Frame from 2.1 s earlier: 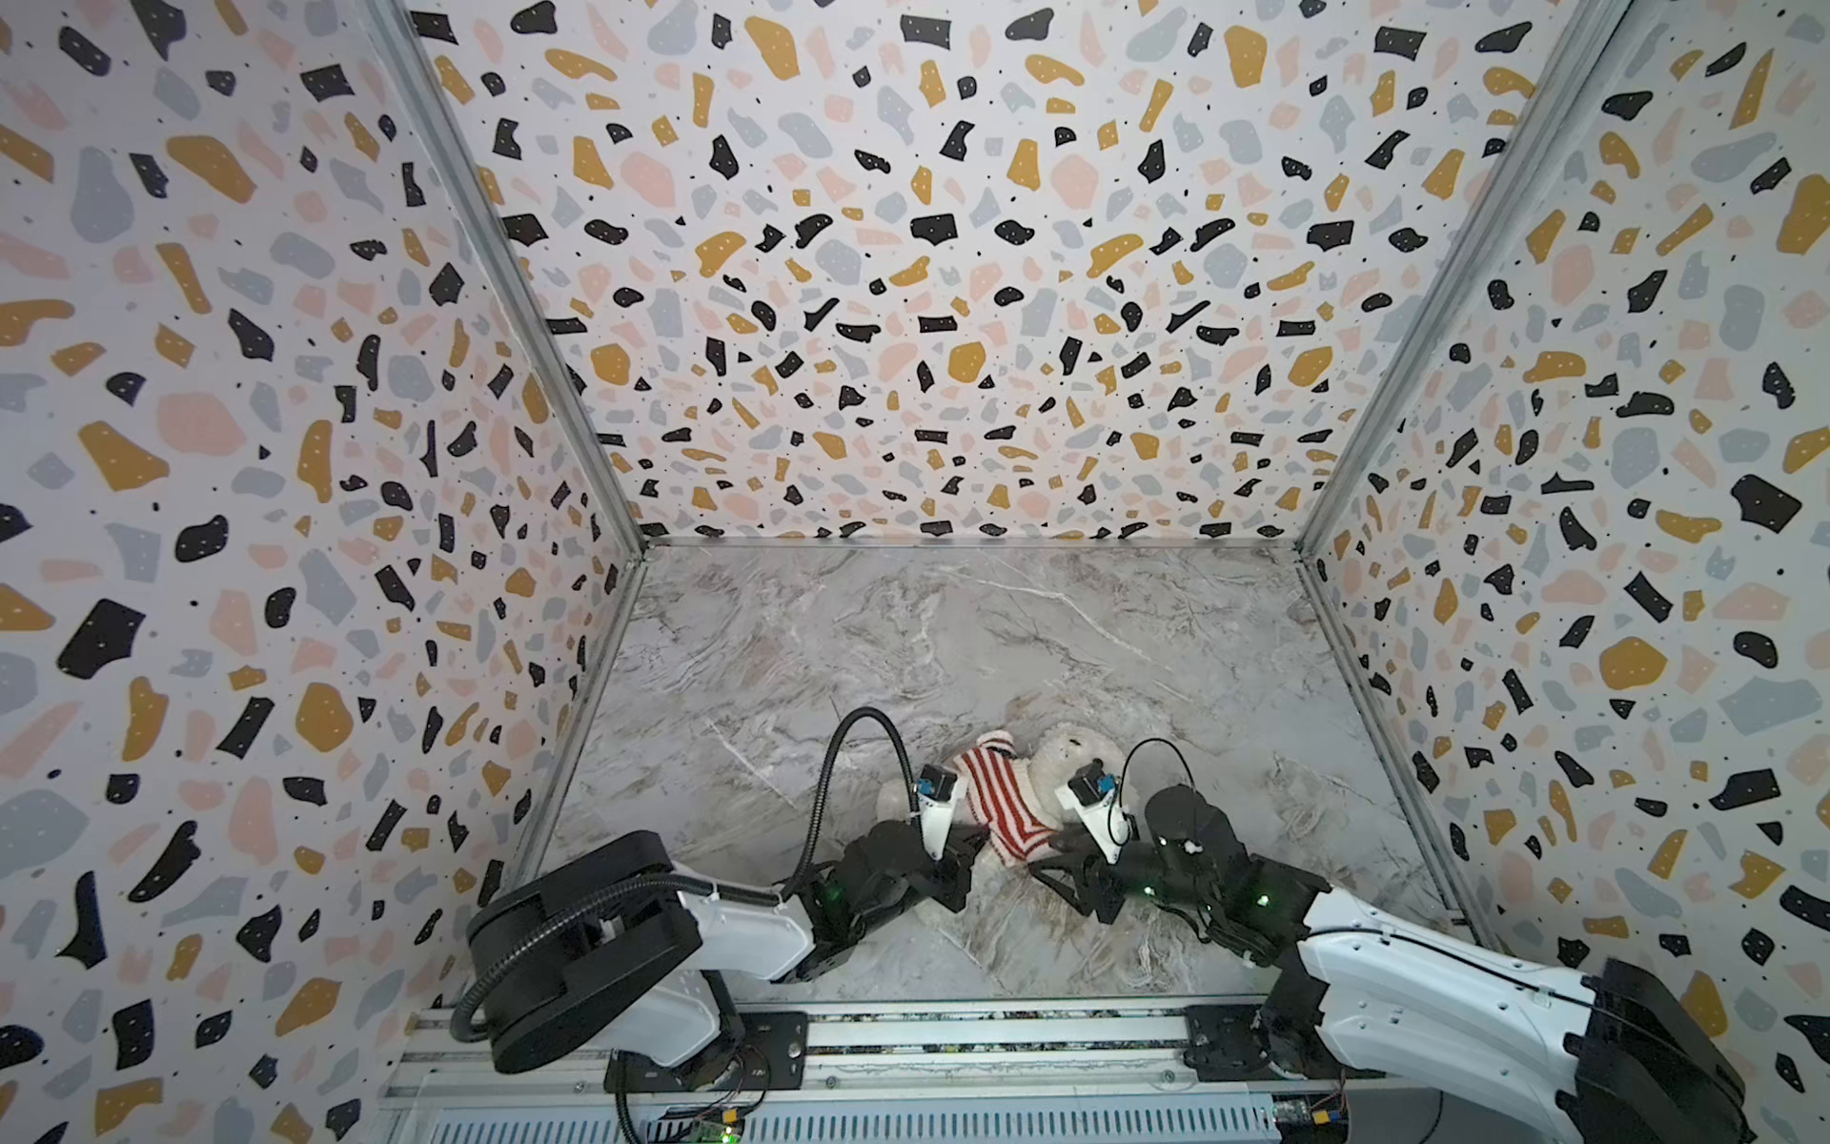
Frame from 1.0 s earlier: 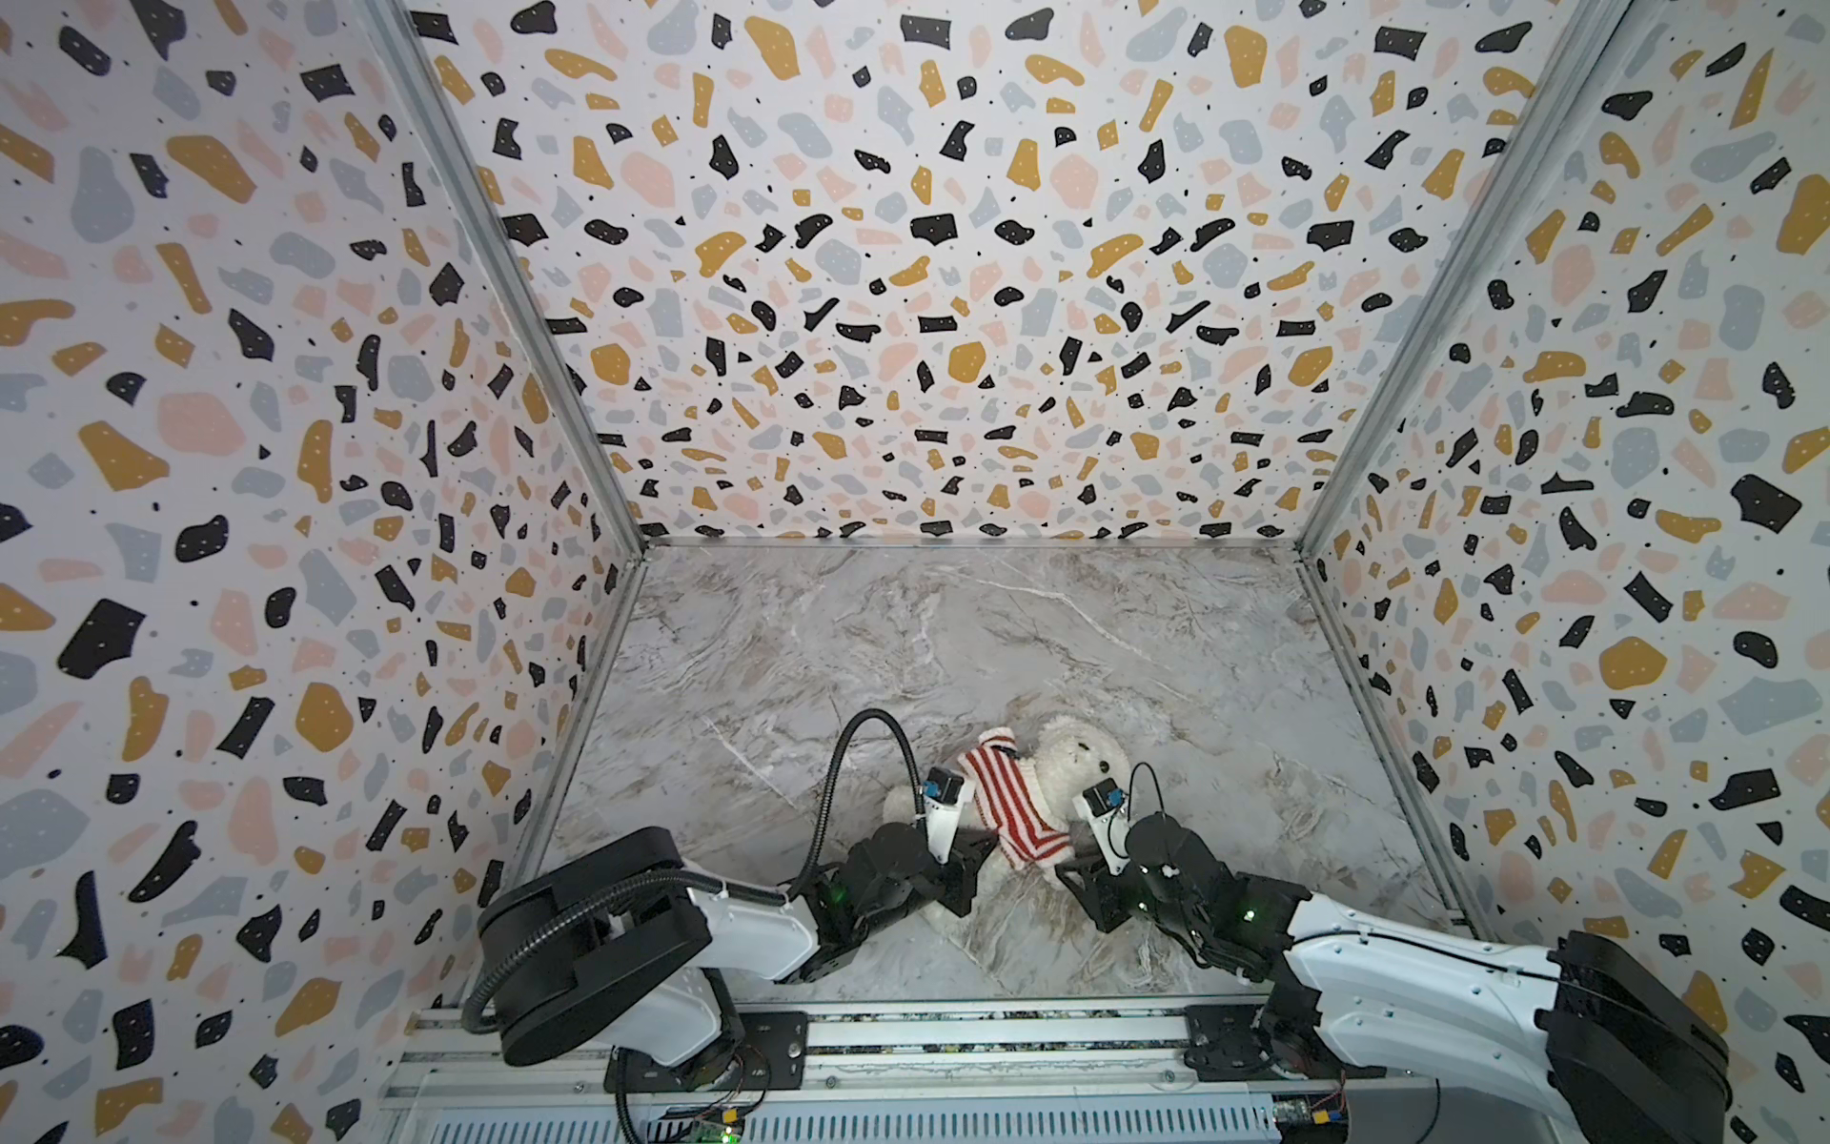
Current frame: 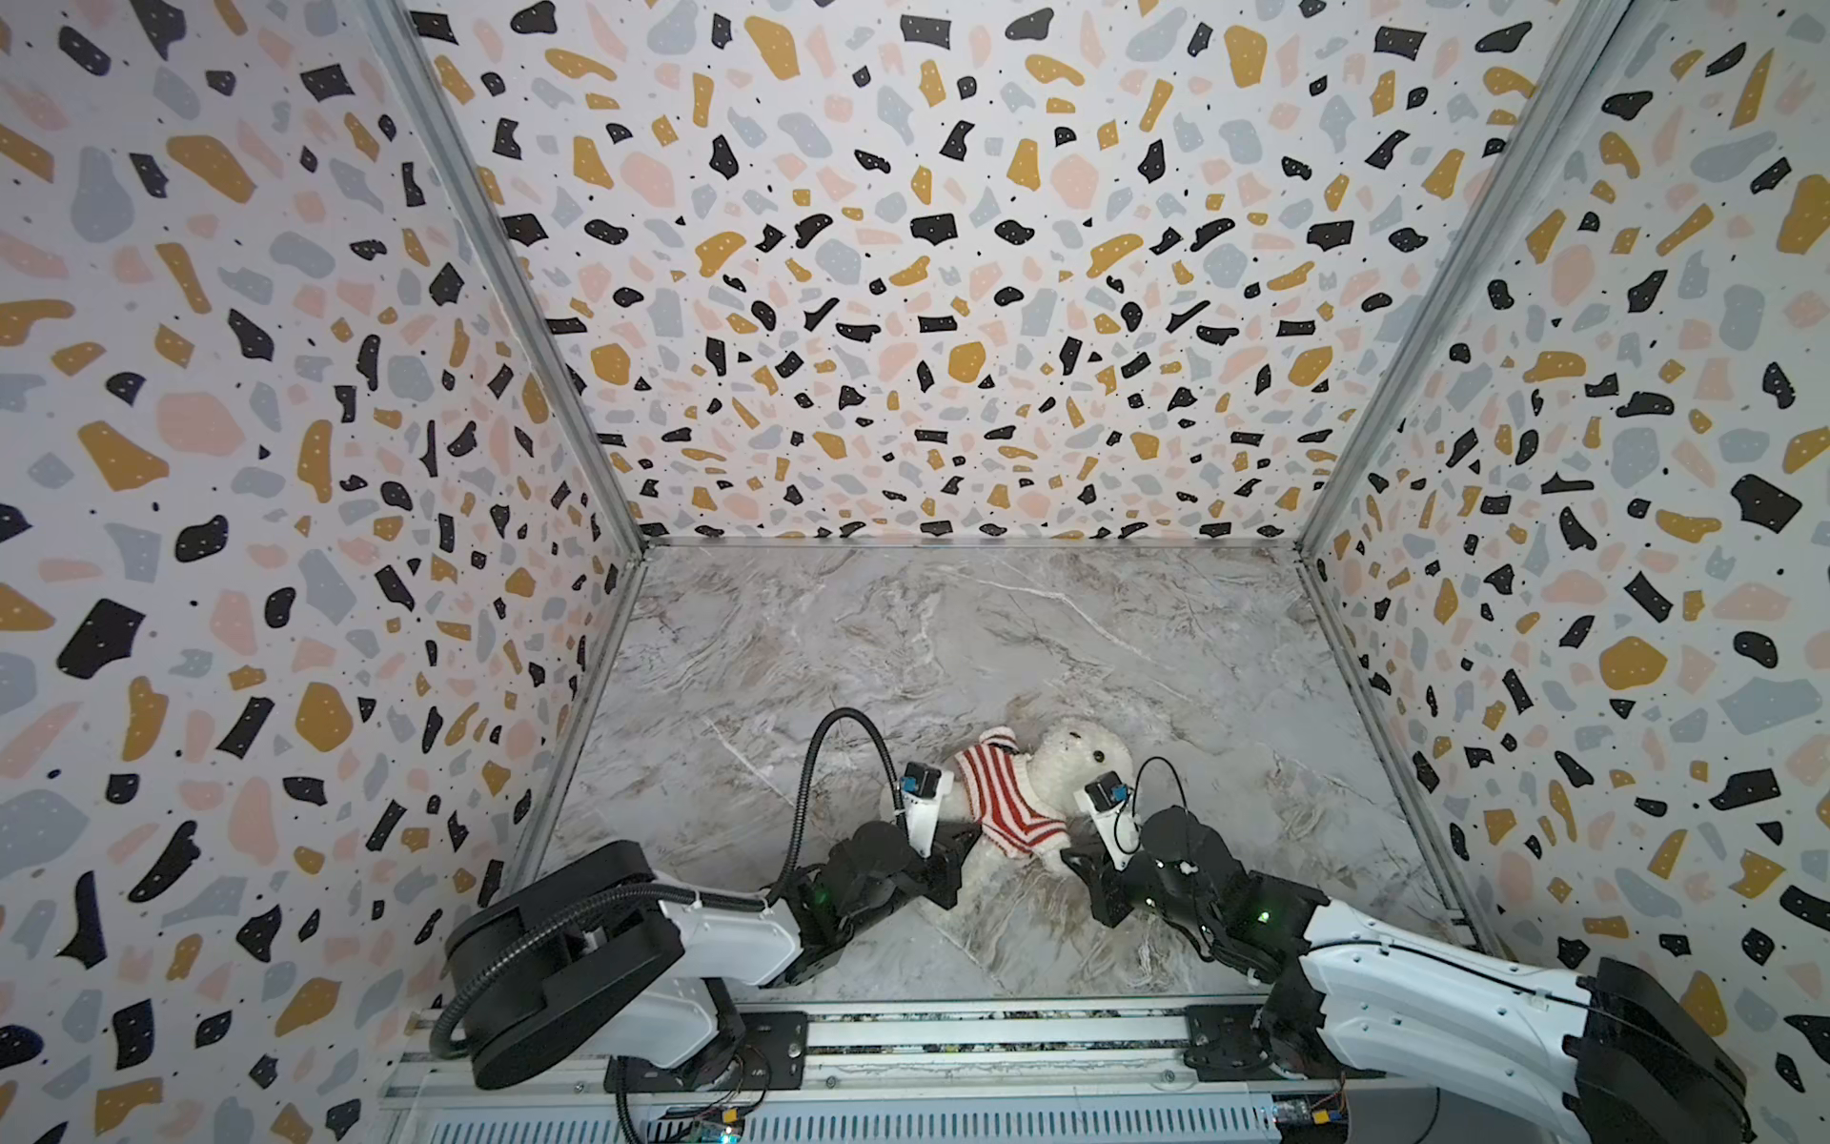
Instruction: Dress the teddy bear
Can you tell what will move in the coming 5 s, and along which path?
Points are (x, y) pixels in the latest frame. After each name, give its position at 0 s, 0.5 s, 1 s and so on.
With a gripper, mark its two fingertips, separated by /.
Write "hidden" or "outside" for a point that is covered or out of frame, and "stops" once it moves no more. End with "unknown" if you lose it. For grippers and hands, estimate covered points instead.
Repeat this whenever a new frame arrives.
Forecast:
robot's left gripper: (976, 828)/(976, 828) (968, 822)/(987, 833) (929, 758)/(950, 762) (900, 768)/(920, 767) (934, 778)/(969, 776) (970, 810)/(1012, 815) (990, 812)/(1014, 813) (999, 800)/(1000, 800) (964, 781)/(966, 781) (959, 795)/(961, 796) (984, 828)/(986, 829)
robot's right gripper: (1062, 849)/(1063, 848) (1079, 831)/(1097, 823) (1032, 773)/(1052, 760) (1020, 804)/(1028, 798) (1051, 815)/(1059, 811) (1054, 819)/(1061, 816) (1054, 823)/(1061, 820) (1050, 834)/(1058, 830) (1042, 833)/(1058, 817) (1043, 814)/(1057, 791) (1048, 772)/(1062, 753)

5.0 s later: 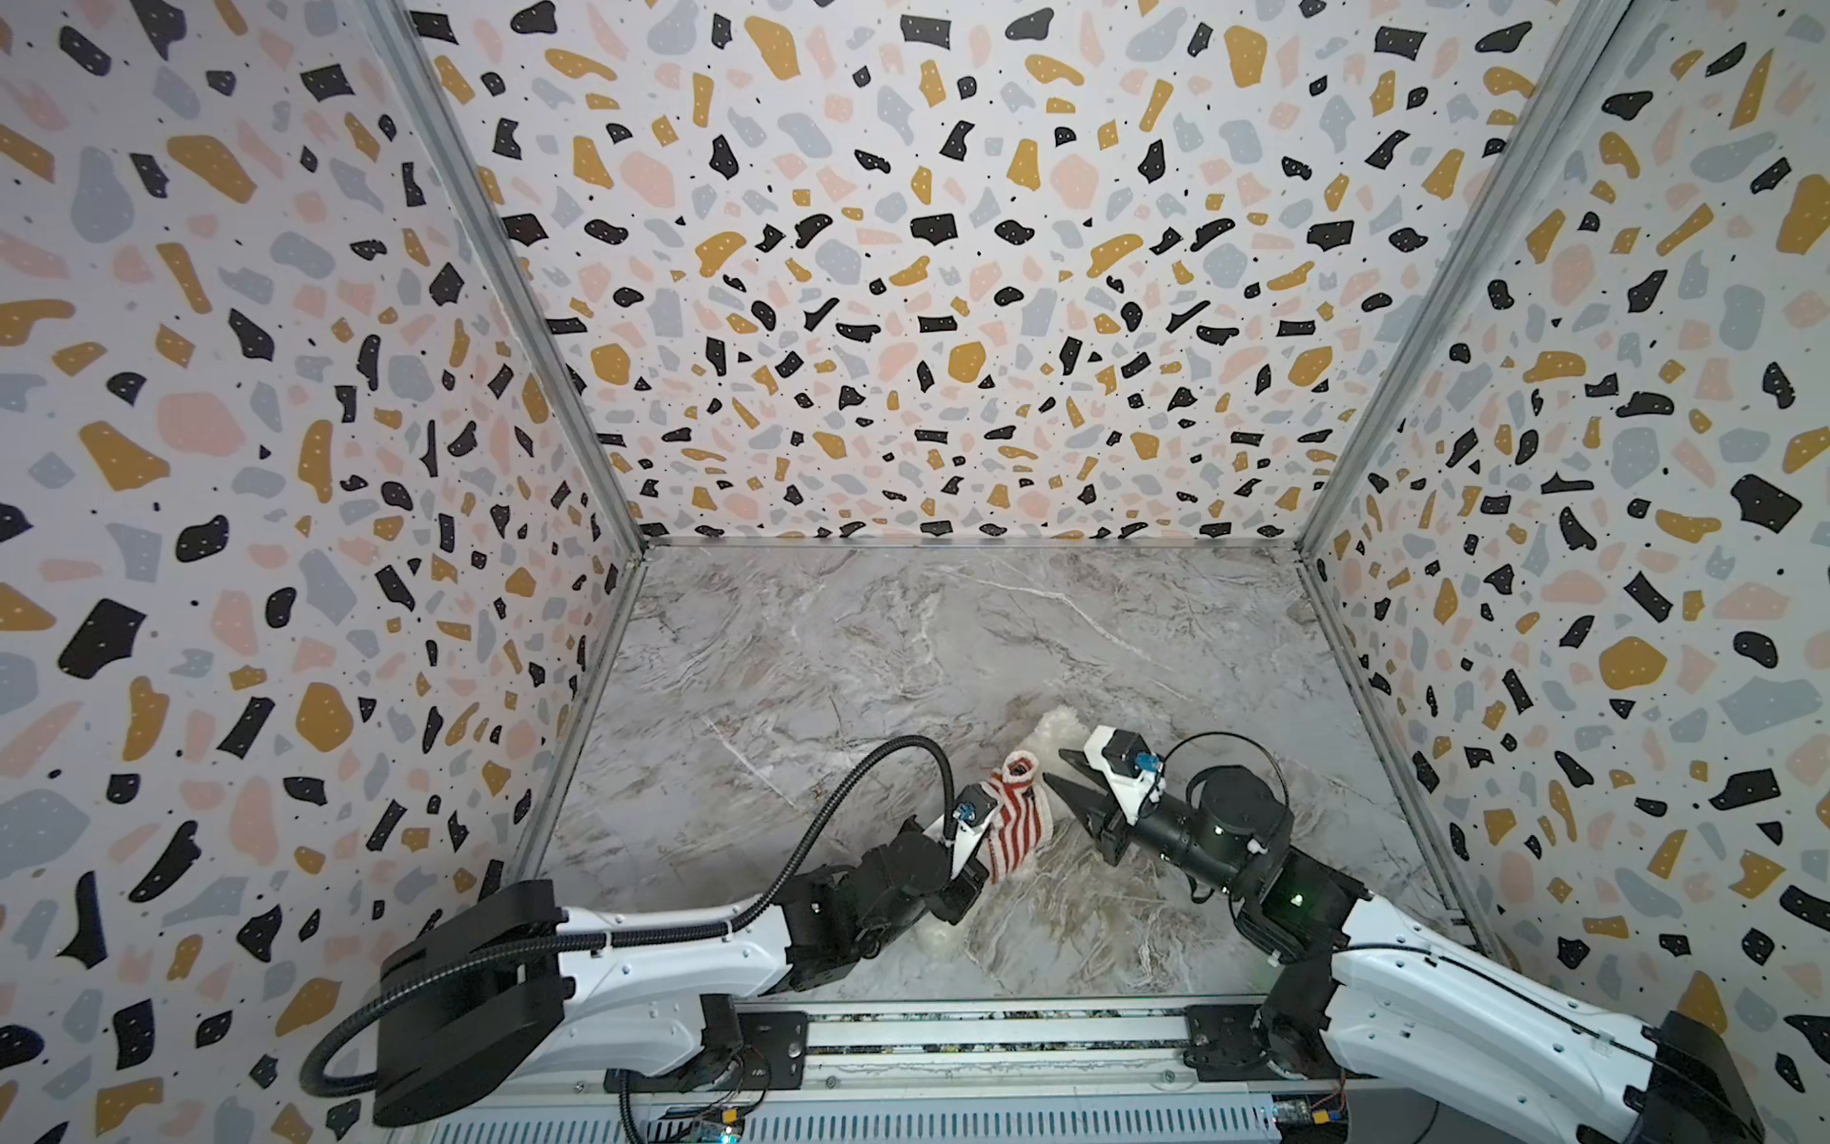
white teddy bear: (1012, 818) (1022, 824) (1032, 829) (1026, 829) (1009, 832) (1001, 786) (1006, 786) (1009, 786) (1005, 786) (984, 781) (972, 776)
red and white striped sweater: (1012, 815) (1022, 822) (1032, 829) (1026, 835) (1018, 835) (1004, 801) (1008, 803) (1012, 804) (1008, 802) (981, 801) (974, 796)
robot's left gripper: (984, 828)/(986, 829) (1001, 846)/(1003, 848) (1010, 848)/(1012, 851) (1006, 861)/(1033, 892) (991, 855)/(1009, 867) (972, 821)/(990, 829) (986, 829)/(1002, 835) (999, 818)/(1015, 824) (1001, 818)/(1002, 818) (960, 821)/(960, 821) (953, 825)/(953, 825)
robot's right gripper: (1048, 772)/(1062, 753) (1044, 775)/(1049, 767) (1051, 816)/(1053, 813) (1047, 833)/(1049, 831) (1049, 849)/(1051, 847) (1041, 844)/(1044, 842) (1039, 844)/(1041, 841) (1036, 842)/(1040, 839) (1037, 840)/(1041, 837) (1033, 848)/(1038, 844) (1018, 853)/(1020, 852)

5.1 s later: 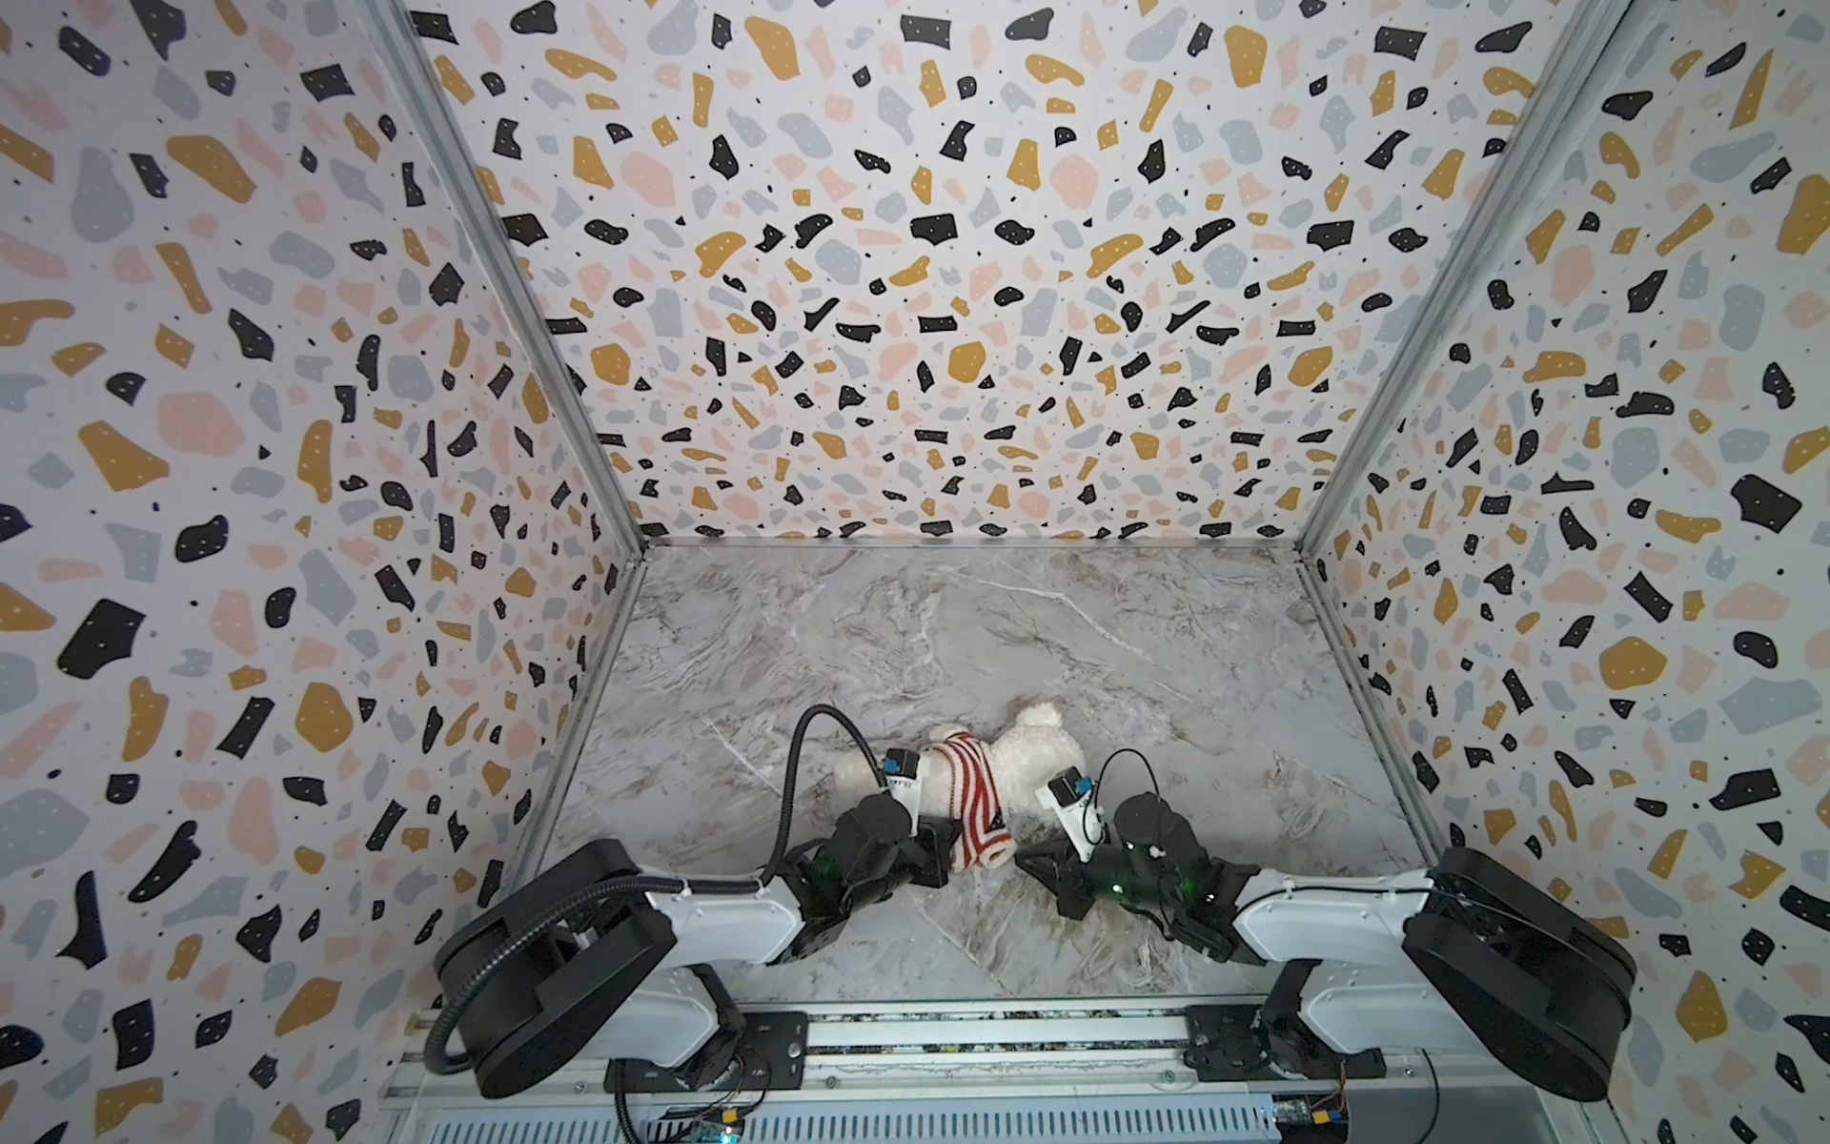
white teddy bear: (969, 775) (969, 773) (968, 767) (966, 763) (966, 761) (975, 769) (1006, 784) (1021, 786) (1038, 784) stops
red and white striped sweater: (972, 795) (972, 793) (971, 786) (969, 777) (969, 772) (981, 786) (1004, 798) (1009, 798) (1015, 798) stops
robot's left gripper: (956, 825)/(956, 825) (959, 825)/(959, 826) (966, 824)/(966, 824) (972, 824)/(972, 824) (977, 822)/(977, 822) (965, 817)/(966, 817) (969, 811)/(970, 811) (972, 810)/(972, 810) (983, 813)/(983, 813) (988, 835)/(1019, 853) (999, 832)/(1020, 848)
robot's right gripper: (1015, 853)/(1016, 852) (1002, 836)/(1002, 836) (991, 836)/(996, 831) (985, 826)/(996, 819) (988, 819)/(989, 819) (1002, 824)/(1003, 823) (1026, 833)/(1027, 832) (1033, 829)/(1034, 829) (1039, 829)/(1039, 828) (1038, 815)/(1038, 814) (1046, 805)/(1046, 804)

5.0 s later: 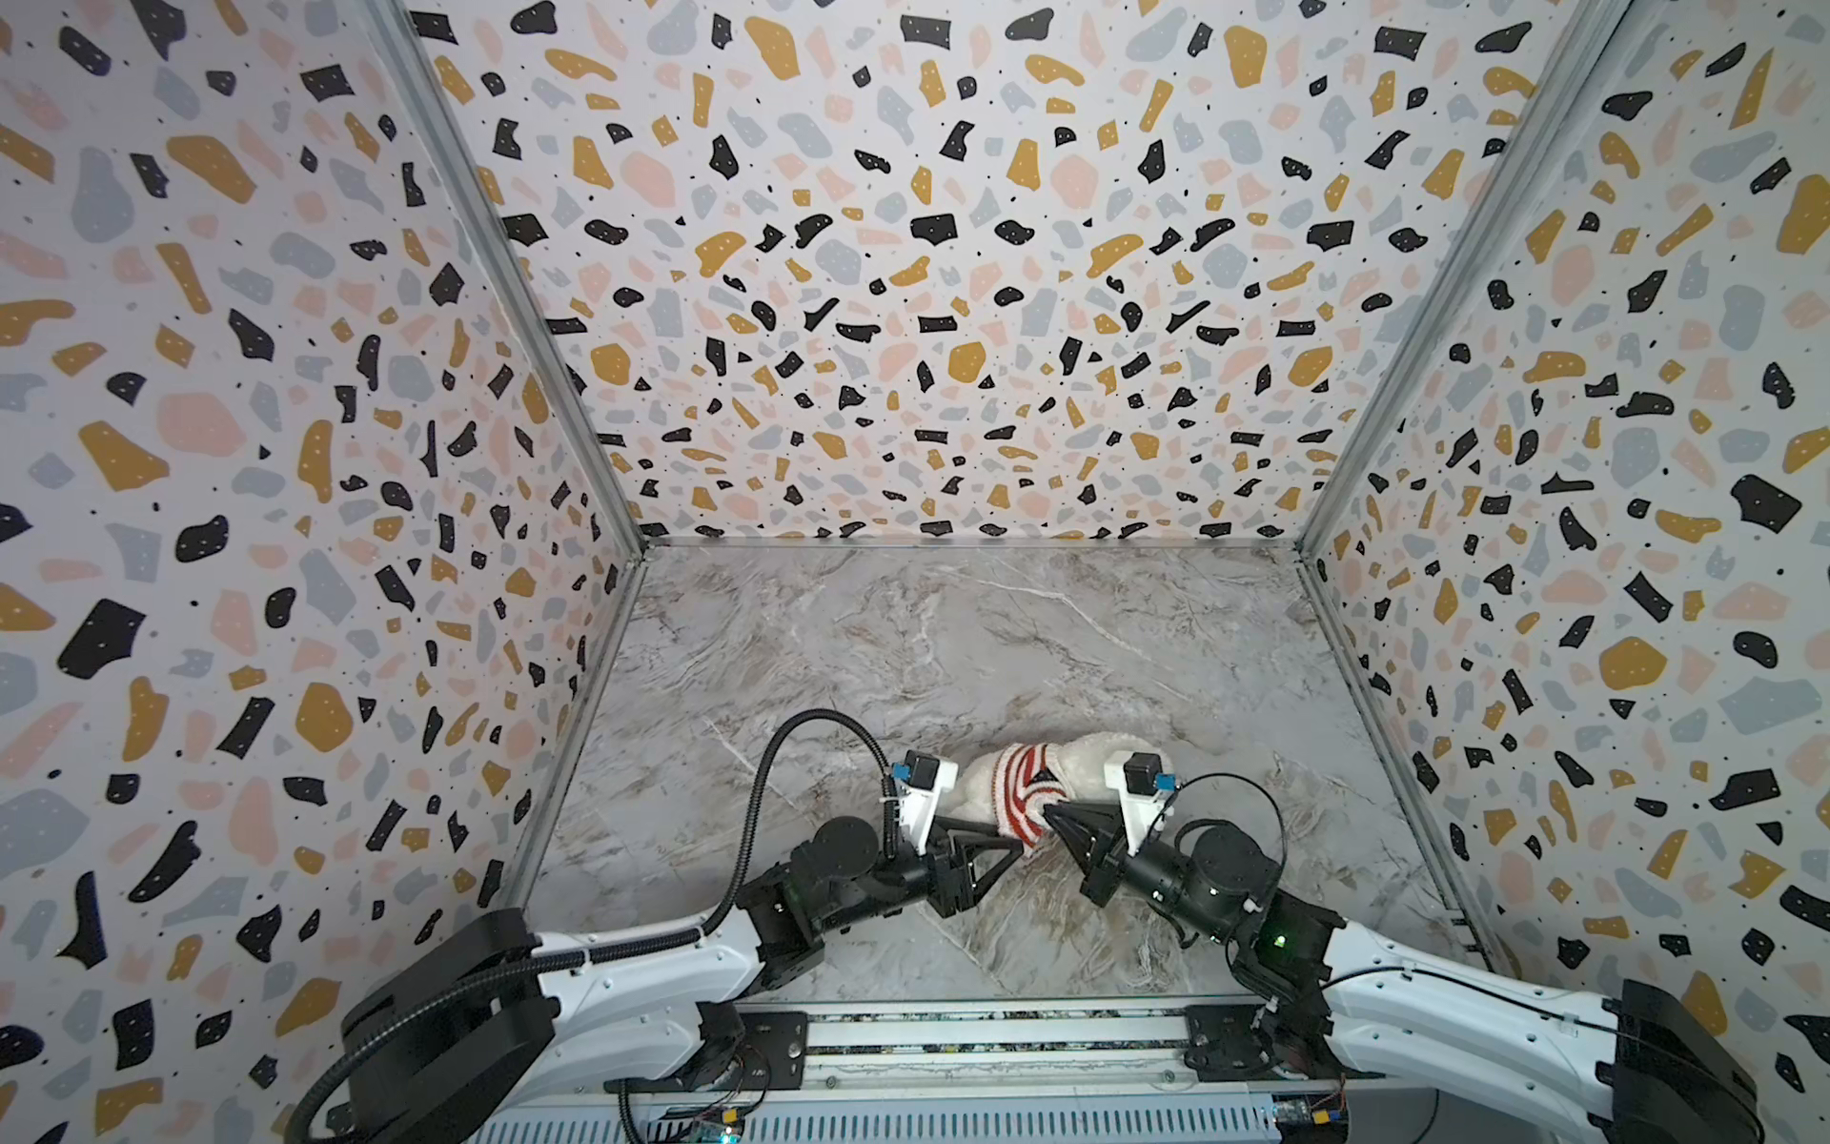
robot's left gripper: (999, 832)/(1020, 848) (1000, 814)/(1001, 814) (974, 802)/(975, 802) (965, 798)/(966, 798) (956, 792)/(958, 793) (967, 784)/(968, 785) (962, 781)/(979, 793) (970, 785)/(991, 805) (1006, 794)/(1029, 822) (1020, 796)/(1035, 816) (1027, 802)/(1029, 805)
robot's right gripper: (1046, 805)/(1046, 804) (1046, 809)/(1047, 808) (1031, 835)/(1032, 834) (1015, 841)/(1015, 840) (1013, 846)/(1013, 845) (1017, 846)/(1017, 845) (1039, 809)/(1039, 808) (1053, 797)/(1053, 797) stops

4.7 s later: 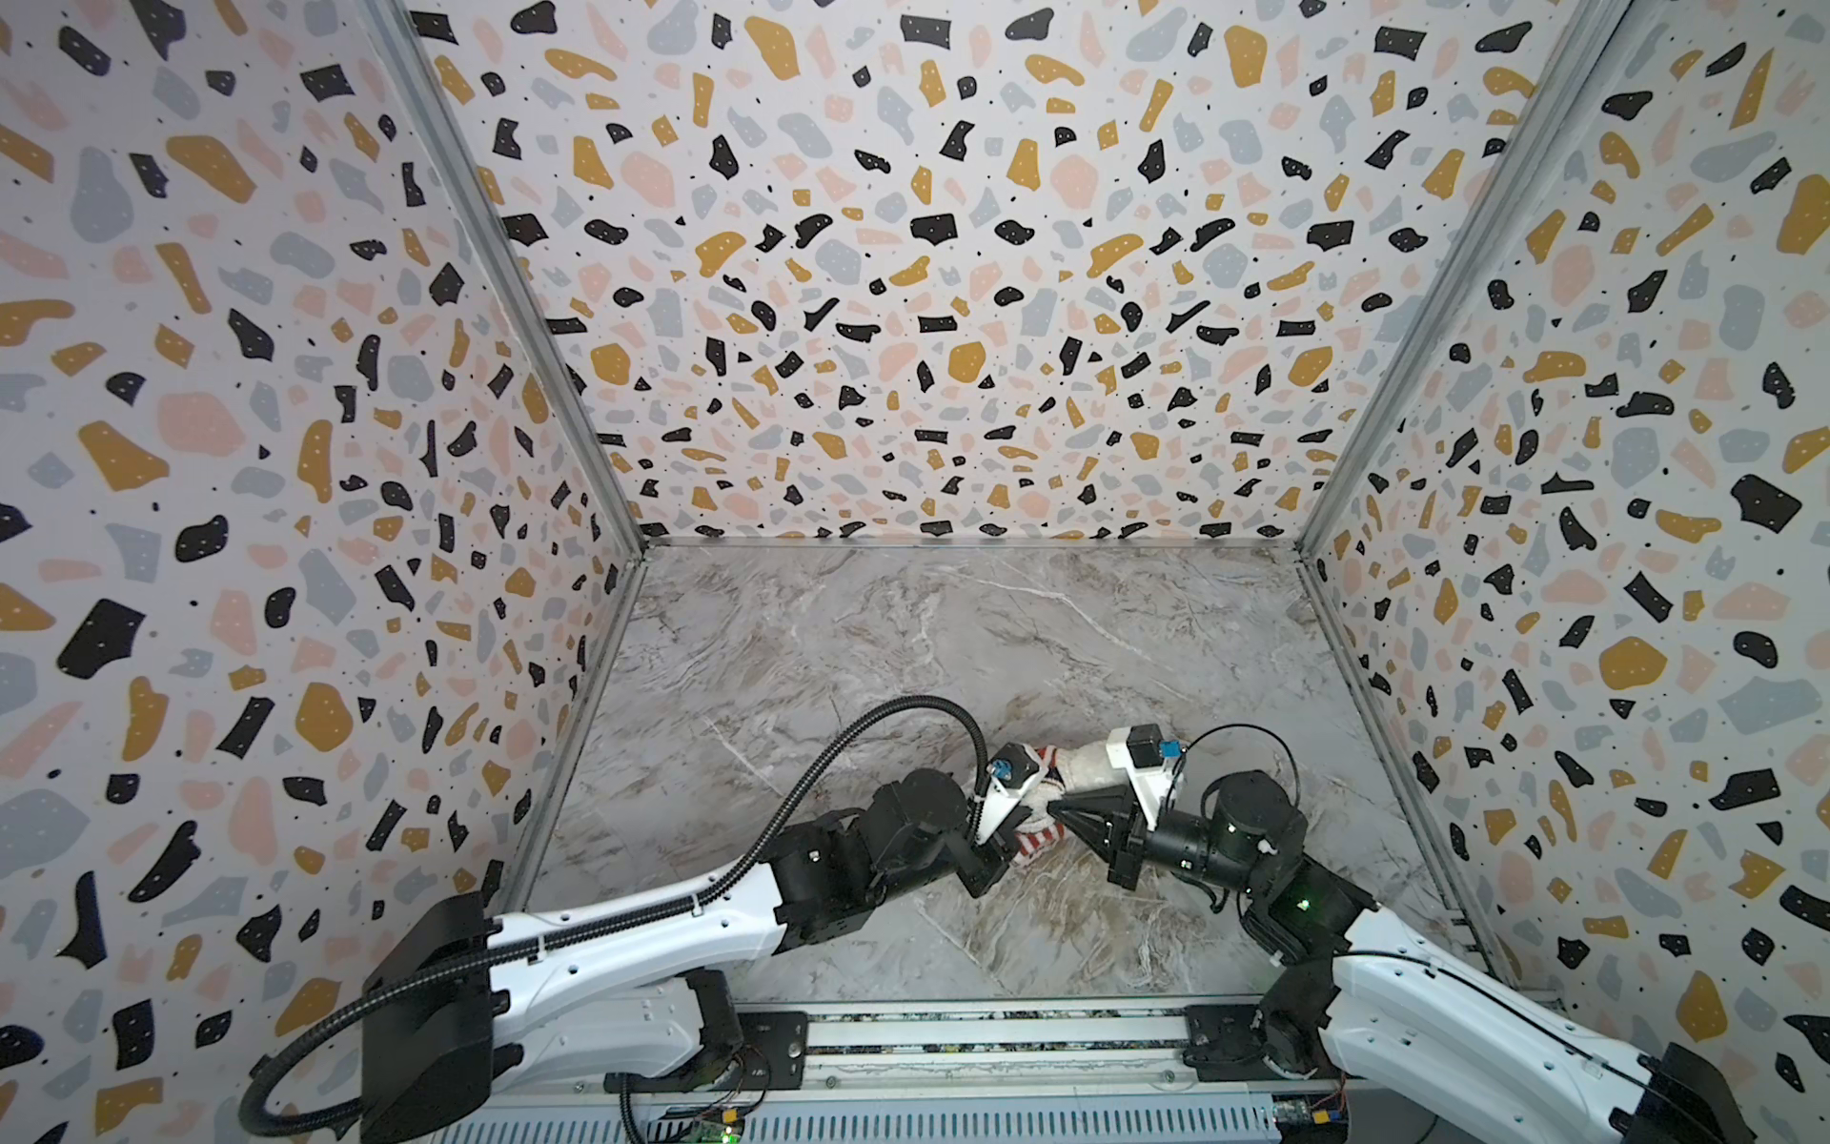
white teddy bear: (1035, 789) (1012, 798) (1024, 784) (1029, 774) (1016, 802) (1003, 813) (992, 819) (981, 824) stops
red and white striped sweater: (1029, 795) (1021, 795) (1030, 786) (1032, 777) (1034, 793) (1017, 801) (995, 805) (972, 809) stops
robot's left gripper: (1027, 806)/(1030, 809) (1023, 773)/(1026, 775) (1029, 757)/(1032, 758) (1042, 754)/(1044, 755) (996, 770)/(998, 770) (974, 786)/(976, 786) (930, 788)/(949, 789) (941, 788)/(943, 788) (906, 777)/(907, 777) (930, 784)/(931, 784) (890, 776)/(930, 782)
robot's right gripper: (1050, 806)/(1050, 806) (1060, 816)/(1074, 788) (1049, 817)/(1065, 789) (1047, 794)/(1048, 794) (1080, 793)/(1081, 792) (1051, 800)/(1052, 800) (990, 842)/(991, 841) (986, 845)/(986, 845) (1007, 840)/(1008, 839) (1025, 834)/(1025, 833) (1010, 837)/(1011, 837)

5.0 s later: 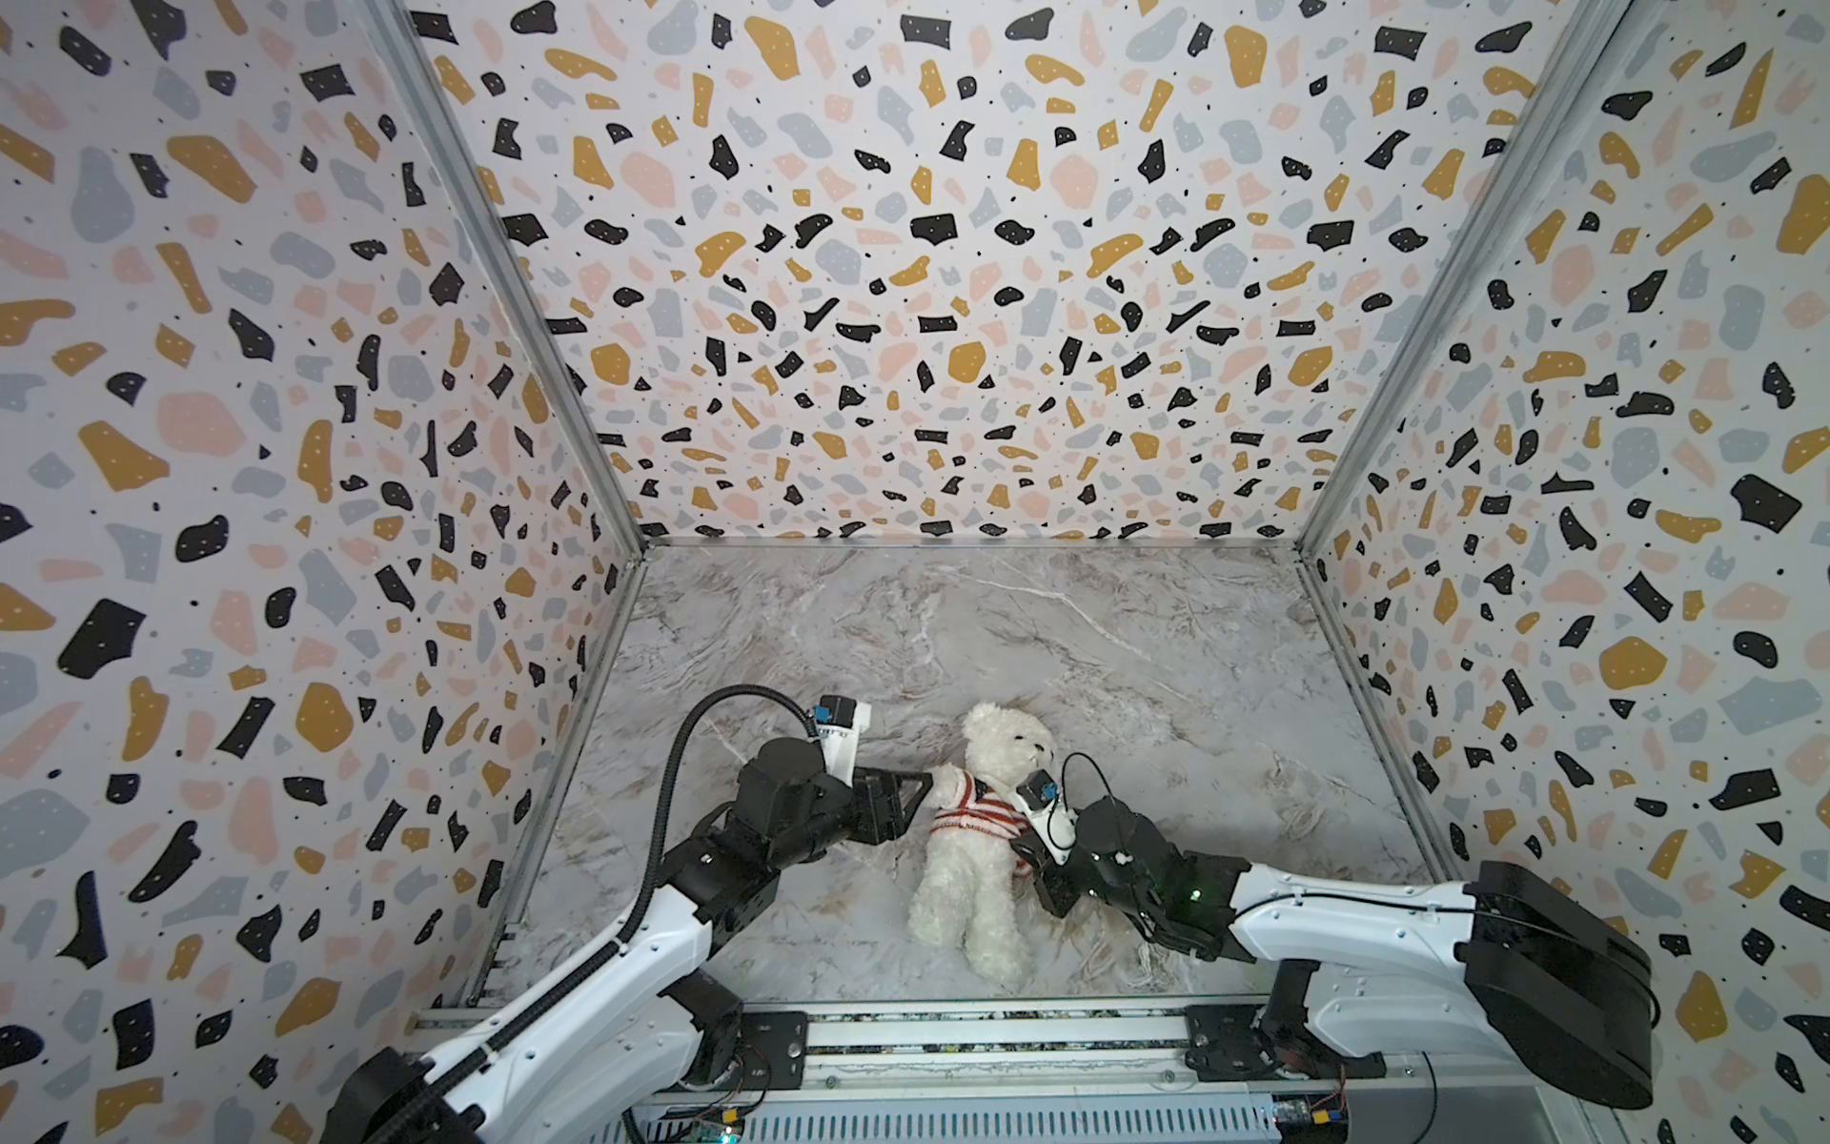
robot's left gripper: (890, 776)/(930, 782) (902, 783)/(936, 787) (923, 783)/(925, 783) stops
robot's right gripper: (1010, 837)/(1011, 837) (996, 839)/(996, 839) (995, 839)/(996, 839) (1017, 833)/(1017, 832) (989, 841)/(999, 824) (966, 817)/(980, 795) (958, 827)/(968, 810) (947, 822)/(947, 821) (923, 850)/(924, 847) (991, 859)/(1003, 832) (977, 868)/(988, 849)

